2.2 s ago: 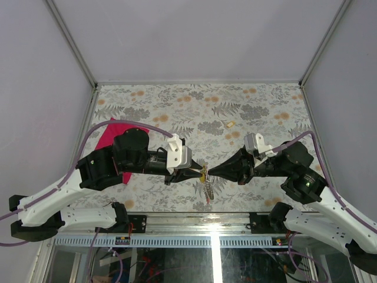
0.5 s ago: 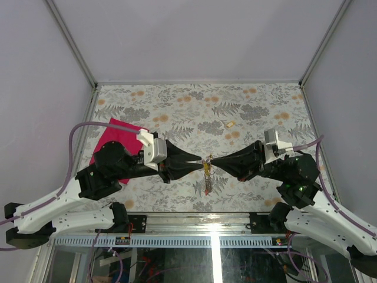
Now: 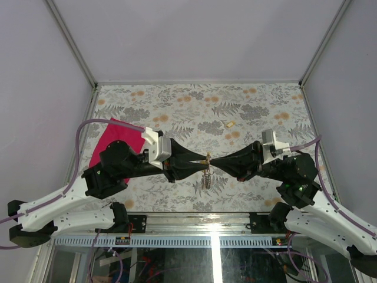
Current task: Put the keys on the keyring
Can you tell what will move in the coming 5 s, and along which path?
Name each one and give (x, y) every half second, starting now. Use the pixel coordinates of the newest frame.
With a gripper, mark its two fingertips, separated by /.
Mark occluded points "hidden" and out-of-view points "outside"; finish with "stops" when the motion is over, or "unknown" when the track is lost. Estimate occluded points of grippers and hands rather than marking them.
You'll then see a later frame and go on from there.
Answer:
large keyring with tagged keys: (207, 172) (210, 173) (210, 174) (209, 176) (205, 178) (201, 183) (201, 185) (201, 184) (202, 182) (206, 182) (207, 182)
robot's left gripper: (208, 159)/(209, 166) (210, 161)/(210, 166) (211, 165)/(211, 165) (209, 170)/(209, 170) (207, 171)/(207, 172) (204, 178)/(204, 178) (202, 178)/(202, 178) (202, 177)/(202, 178) (202, 176)/(202, 176) (199, 172)/(199, 178) (205, 175)/(205, 181)
robot's right gripper: (211, 160)/(211, 160) (212, 162)/(212, 162) (212, 162)/(212, 162) (215, 172)/(216, 158) (218, 176)/(220, 160) (216, 177)/(216, 162) (207, 179)/(206, 169) (205, 179)/(204, 172) (204, 175)/(204, 175) (209, 174)/(209, 174) (210, 176)/(210, 176)

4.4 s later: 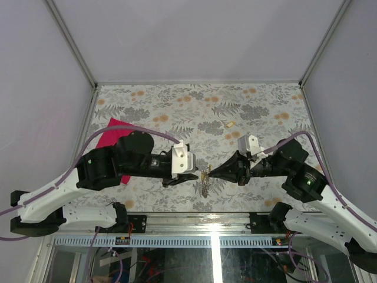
large keyring with tagged keys: (206, 182) (207, 182) (208, 182) (209, 182) (215, 176) (210, 168) (216, 175) (216, 172) (208, 174) (208, 178) (206, 182)
robot's left gripper: (199, 172)/(199, 178) (205, 175)/(205, 181) (207, 177)/(206, 180) (207, 177)/(207, 177) (213, 168)/(213, 168) (210, 164)/(210, 168) (211, 161)/(211, 166) (215, 165)/(215, 165) (212, 166)/(212, 167) (205, 171)/(205, 171) (200, 172)/(200, 172)
robot's right gripper: (209, 174)/(209, 174) (210, 176)/(210, 176) (211, 175)/(211, 175) (212, 173)/(212, 173) (213, 159)/(213, 159) (216, 155)/(216, 155) (215, 160)/(215, 160) (214, 161)/(214, 161) (222, 166)/(223, 157) (214, 171)/(215, 161) (204, 173)/(205, 163)

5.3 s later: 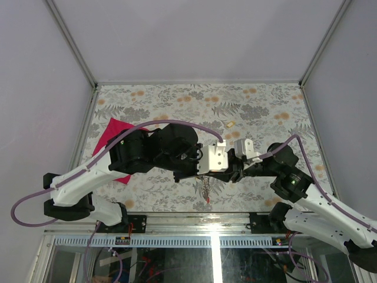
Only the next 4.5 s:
large keyring with tagged keys: (206, 185) (207, 183) (207, 182) (209, 180) (215, 166) (215, 172) (210, 173) (206, 169) stops
robot's left gripper: (200, 172)/(200, 173) (200, 171)/(200, 172) (197, 171)/(197, 176) (203, 168)/(204, 174) (200, 148)/(211, 170) (172, 127)/(192, 138) (159, 134)/(180, 141) (150, 139)/(172, 144) (140, 144)/(161, 143) (131, 144)/(152, 141)
robot's right gripper: (202, 172)/(202, 168) (202, 172)/(202, 172) (208, 170)/(208, 170) (212, 169)/(212, 169) (216, 155)/(216, 155) (218, 165)/(218, 165) (206, 162)/(206, 162) (194, 156)/(194, 156) (195, 149)/(206, 142) (229, 149)/(247, 139)

